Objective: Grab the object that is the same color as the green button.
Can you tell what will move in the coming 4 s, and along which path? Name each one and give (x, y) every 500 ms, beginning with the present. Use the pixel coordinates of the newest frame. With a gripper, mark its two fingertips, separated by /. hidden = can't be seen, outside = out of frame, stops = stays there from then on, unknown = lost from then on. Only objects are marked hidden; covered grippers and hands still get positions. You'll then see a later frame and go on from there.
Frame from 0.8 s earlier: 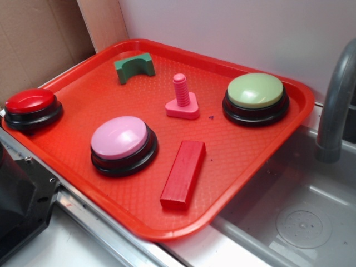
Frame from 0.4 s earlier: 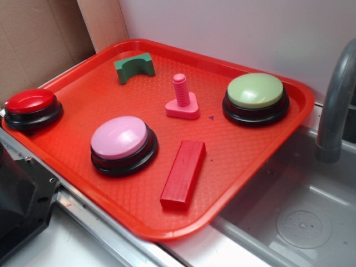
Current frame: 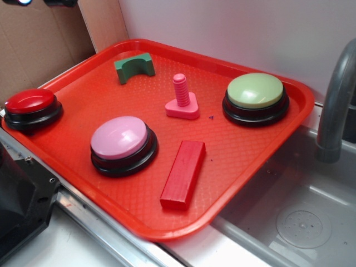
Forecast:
robot's right gripper: (34, 5)/(70, 7) (82, 26)/(113, 30) (109, 53)/(131, 63) (121, 69)/(137, 82) (123, 72)/(133, 79) (109, 39)/(124, 45) (95, 27)/(111, 32) outside outside

